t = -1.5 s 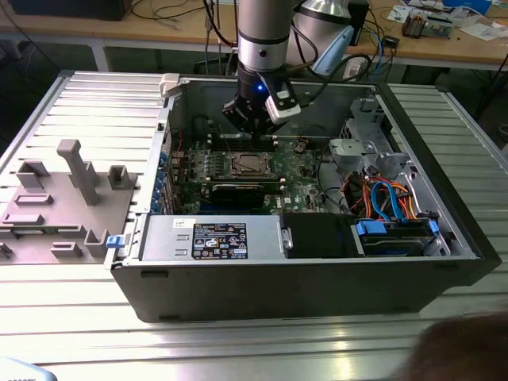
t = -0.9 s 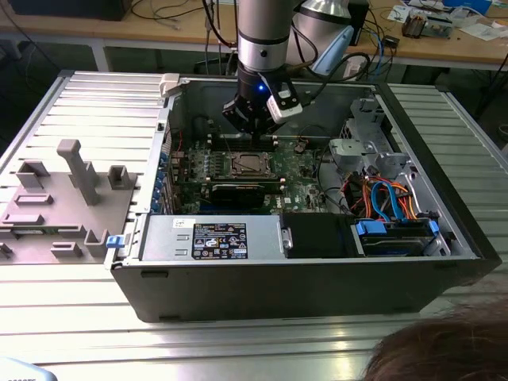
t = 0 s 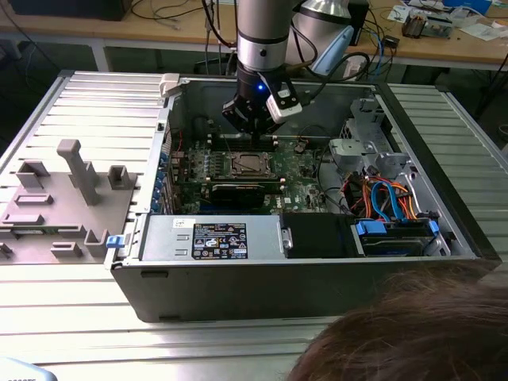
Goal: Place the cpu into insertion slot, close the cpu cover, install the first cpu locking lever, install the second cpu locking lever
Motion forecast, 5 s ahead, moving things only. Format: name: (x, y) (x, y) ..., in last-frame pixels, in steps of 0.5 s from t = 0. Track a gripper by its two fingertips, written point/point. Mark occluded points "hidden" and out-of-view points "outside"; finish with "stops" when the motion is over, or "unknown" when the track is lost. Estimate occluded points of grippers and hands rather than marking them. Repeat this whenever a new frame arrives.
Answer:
gripper: (254, 147)/(254, 147) (254, 146)/(254, 146) (255, 146)/(254, 146) (254, 146)/(254, 146) (252, 146)/(252, 146) (251, 146)/(250, 146) (249, 146)/(249, 146) (247, 146)/(247, 146) (245, 146)/(245, 146) stops

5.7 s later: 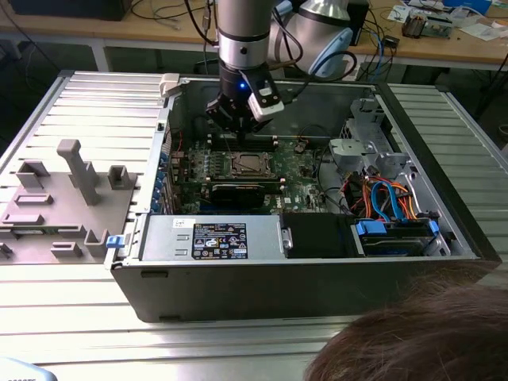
gripper: (241, 146)/(240, 146) (240, 146)/(240, 146) (239, 145)/(239, 145) (239, 145)/(239, 145) (235, 145)/(235, 145) (232, 145)/(231, 145) (231, 144)/(231, 144) (230, 144)/(229, 144) (225, 144)/(225, 144) (222, 144)/(221, 144) (219, 144)/(218, 144)

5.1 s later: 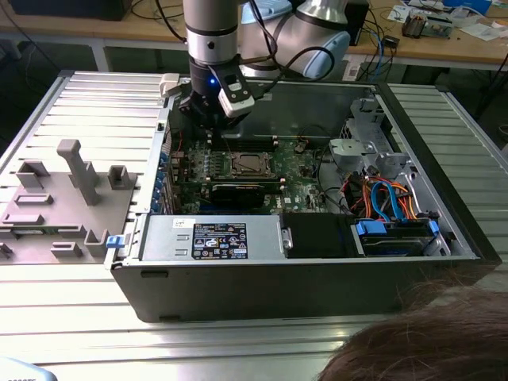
gripper: (218, 144)/(218, 144) (215, 144)/(214, 144) (213, 144)/(212, 144) (211, 144)/(210, 144) stops

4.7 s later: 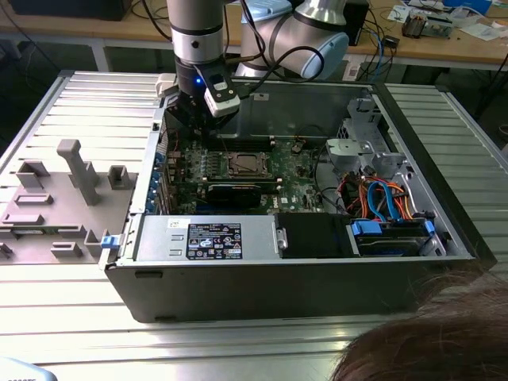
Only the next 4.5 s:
gripper: (207, 144)/(206, 144) (207, 144)/(206, 144) (207, 143)/(206, 143) (207, 143)/(206, 143) (207, 143)/(207, 143) (208, 140)/(208, 140) (209, 137)/(208, 137) (209, 134)/(208, 134) stops

